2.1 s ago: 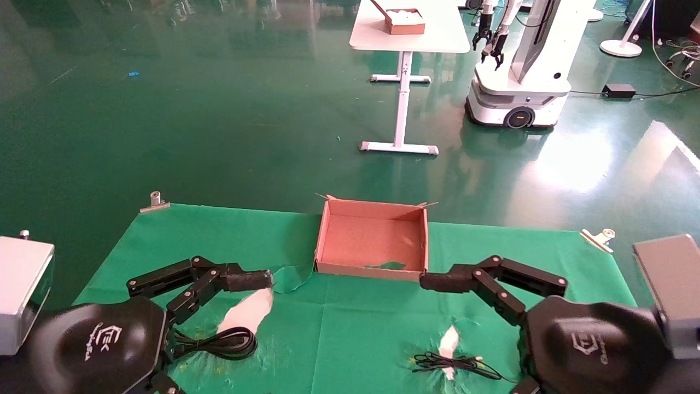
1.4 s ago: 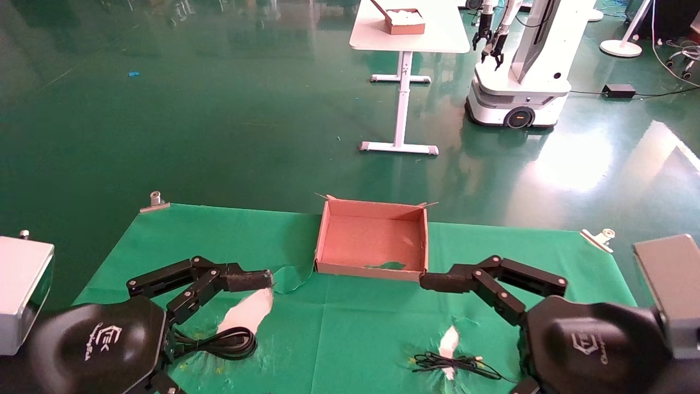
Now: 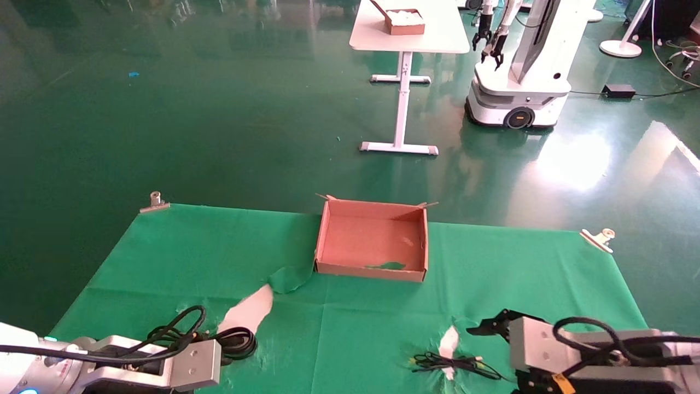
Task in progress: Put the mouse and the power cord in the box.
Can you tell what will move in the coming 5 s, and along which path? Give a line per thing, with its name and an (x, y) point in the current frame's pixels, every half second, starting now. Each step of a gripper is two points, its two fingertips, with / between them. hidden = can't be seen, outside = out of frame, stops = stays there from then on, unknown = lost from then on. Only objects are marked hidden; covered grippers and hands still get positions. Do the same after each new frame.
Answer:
black bundled power cord: (203, 347) (203, 347) (203, 347) (203, 347) (203, 347) (203, 341) (203, 336) (202, 333) (212, 311) (308, 255) (372, 223)
black wired mouse: hidden hidden hidden hidden (550, 373) (550, 373) (550, 373) (550, 373) (551, 360) (529, 302) (522, 263)
robot's left gripper: outside/(229, 370) (213, 368)/(213, 322) (209, 354)/(208, 312) (209, 353)/(209, 311) (209, 353)/(209, 311) (210, 351)/(210, 313) (212, 344)/(212, 321) (213, 337)/(213, 327) (223, 312)/(223, 305) (325, 237)/(324, 229) (367, 240)/(367, 232)
robot's right gripper: (469, 391)/(472, 331) (466, 378)/(471, 319) (473, 386)/(476, 328) (465, 377)/(467, 328) (454, 366)/(457, 322) (453, 364)/(456, 324) (452, 357)/(454, 331) (451, 348)/(452, 339) (458, 318)/(459, 314) (495, 239)/(496, 235) (544, 206)/(545, 203)

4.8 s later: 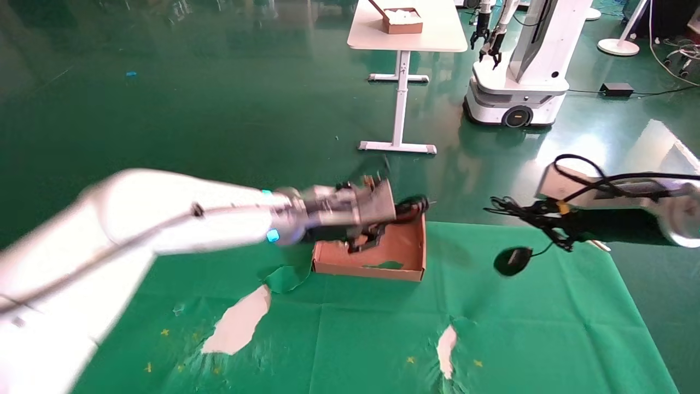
black bundled power cord: (377, 216) (365, 234) (360, 244) stops
black wired mouse: (513, 260) (536, 266) (539, 272) (451, 246) (399, 253) (412, 252) stops
robot's left gripper: (368, 231)/(368, 223) (358, 246)/(359, 239) (354, 244)/(355, 231) (277, 213)/(273, 188) (253, 224)/(244, 189) (251, 226)/(241, 189) (252, 226)/(242, 189) (252, 226)/(243, 189) (254, 232)/(243, 196) (272, 280)/(256, 245) (298, 313)/(280, 276)
robot's right gripper: (527, 213)/(528, 210) (555, 202)/(556, 199) (534, 193)/(535, 190) (442, 183)/(443, 180) (379, 204)/(379, 200) (389, 214)/(389, 211) (388, 218)/(389, 210) (379, 240)/(386, 216) (376, 256)/(393, 218) (387, 276)/(407, 226) (414, 338)/(425, 261)

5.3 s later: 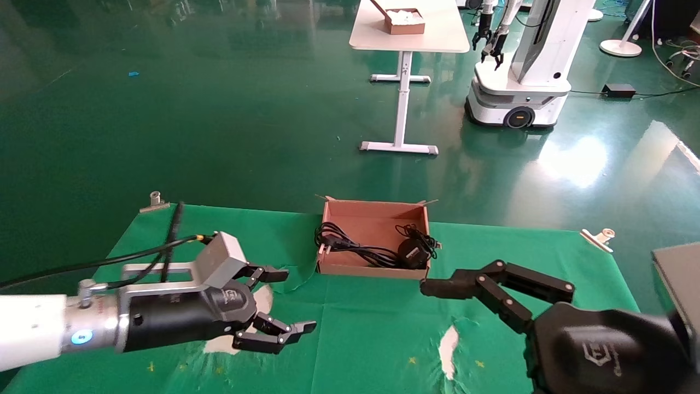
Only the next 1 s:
robot's left gripper: (308, 323)/(290, 281) (296, 349)/(285, 282) outside/(257, 298)

